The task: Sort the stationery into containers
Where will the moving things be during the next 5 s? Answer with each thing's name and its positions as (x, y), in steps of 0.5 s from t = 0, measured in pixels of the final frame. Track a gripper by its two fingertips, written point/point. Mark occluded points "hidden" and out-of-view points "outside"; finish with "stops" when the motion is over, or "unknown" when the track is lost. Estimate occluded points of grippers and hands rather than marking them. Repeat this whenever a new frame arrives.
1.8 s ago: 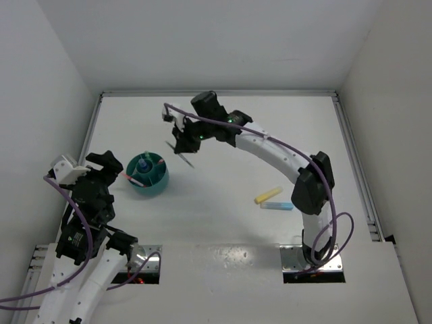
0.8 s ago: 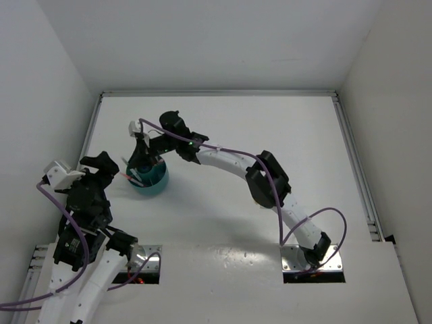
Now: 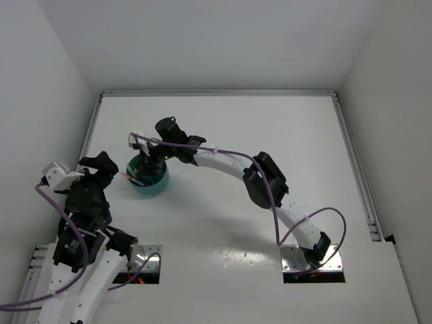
yellow highlighter: hidden hidden (268, 195) (268, 195) (268, 195) (268, 195) (268, 194) (248, 173) (194, 150) (158, 149) (151, 156)
robot's left gripper: (87, 166)/(103, 151) (97, 158)/(97, 158) (135, 153)/(157, 153) (137, 152)/(158, 153) (137, 152)/(158, 153) (137, 152)/(158, 153) (136, 152)/(158, 153) (136, 152)/(158, 153) (122, 151)/(145, 148) (116, 152)/(139, 148) (116, 152)/(139, 148)
robot's right gripper: (137, 175)/(136, 168) (148, 140)/(148, 140) (256, 194)/(252, 178) (265, 193)/(260, 180) (270, 195)/(264, 182) (268, 197)/(263, 185) (267, 200)/(262, 190) (255, 193)/(254, 189) (186, 127)/(187, 123) (153, 152)/(153, 148) (147, 156)/(147, 153)

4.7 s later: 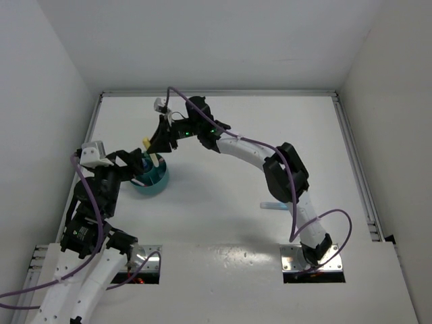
yellow highlighter: (151, 152) (152, 160) (155, 165) (157, 167) stops
blue highlighter: (277, 206) (277, 206) (277, 206) (277, 206) (277, 206) (277, 206) (277, 206) (276, 206) (268, 204) (204, 151) (173, 153)
robot's left gripper: (116, 152)/(139, 148) (116, 152)/(139, 148) (116, 152)/(139, 148) (116, 152)/(139, 148) (116, 152)/(139, 148) (127, 150)/(127, 150) (120, 151)/(137, 148) stops
robot's right gripper: (148, 151)/(148, 148) (149, 161)/(149, 158) (152, 165)/(152, 162) (156, 169)/(156, 163) (161, 160)/(161, 152) (225, 166)/(226, 153) (270, 203)/(268, 186) (270, 208)/(270, 190) (274, 207)/(274, 204) (195, 143)/(196, 140) (167, 148)/(168, 145)

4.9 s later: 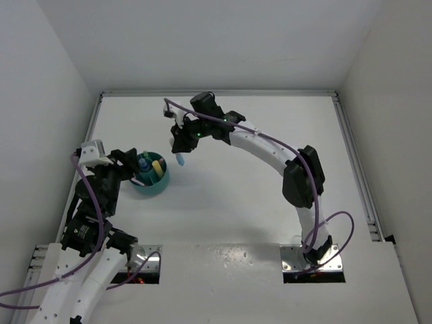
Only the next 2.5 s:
thin grey-green pen: (135, 177) (135, 177) (135, 177) (135, 177) (134, 175) (138, 158)
yellow highlighter: (158, 169) (158, 169) (158, 169) (159, 168) (158, 173) (150, 178)
blue highlighter: (177, 152) (163, 158) (151, 167) (153, 167) (152, 174) (142, 179)
robot's right gripper: (174, 149)/(175, 146) (156, 151)/(157, 149) (149, 164)/(149, 162) (150, 163)/(151, 161) (149, 169)/(150, 161) (152, 170)/(154, 163)

